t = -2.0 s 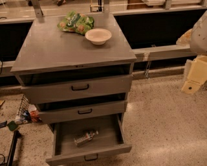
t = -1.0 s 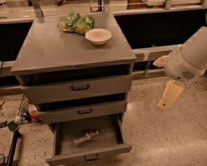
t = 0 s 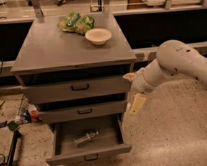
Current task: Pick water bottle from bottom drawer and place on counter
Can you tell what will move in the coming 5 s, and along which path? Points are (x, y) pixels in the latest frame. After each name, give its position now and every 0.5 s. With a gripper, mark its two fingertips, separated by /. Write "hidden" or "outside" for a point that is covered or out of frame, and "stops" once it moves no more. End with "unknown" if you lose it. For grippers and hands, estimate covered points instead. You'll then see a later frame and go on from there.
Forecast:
robot gripper: (123, 77)/(132, 114) (113, 89)/(117, 125) (97, 106)/(101, 137) (96, 113)/(99, 143) (95, 119)/(97, 148) (95, 126)/(95, 153) (95, 132)/(93, 158) (93, 129)/(91, 155) (91, 126)/(90, 151) (90, 123)/(88, 148) (89, 123)/(87, 148)

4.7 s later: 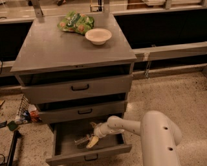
clear plastic water bottle: (86, 139) (86, 139) (86, 139) (86, 139) (86, 137) (87, 137) (90, 136) (93, 136) (95, 137) (97, 136) (101, 132)
robot gripper: (90, 123)/(88, 148) (88, 123)/(87, 147) (87, 125)/(85, 146) (85, 127)/(84, 145) (83, 132)/(83, 142) (84, 133)/(83, 142) (86, 132)/(86, 140) (89, 131)/(89, 140) (91, 132)/(92, 142) (94, 131)/(94, 141) (97, 126)/(97, 137)

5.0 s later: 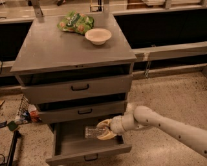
clear plastic water bottle: (101, 132) (95, 125) (90, 118) (84, 104) (84, 96) (84, 73) (80, 53) (68, 42) (64, 41) (62, 45) (60, 52)
robot gripper: (97, 126)/(97, 137) (91, 119)/(93, 131) (86, 112)/(89, 125) (81, 97)/(84, 111) (80, 89)/(84, 103) (79, 66)/(83, 81) (74, 46)/(80, 61) (64, 35)/(69, 49) (60, 34)/(65, 47) (57, 30)/(64, 48) (58, 20)/(70, 54)

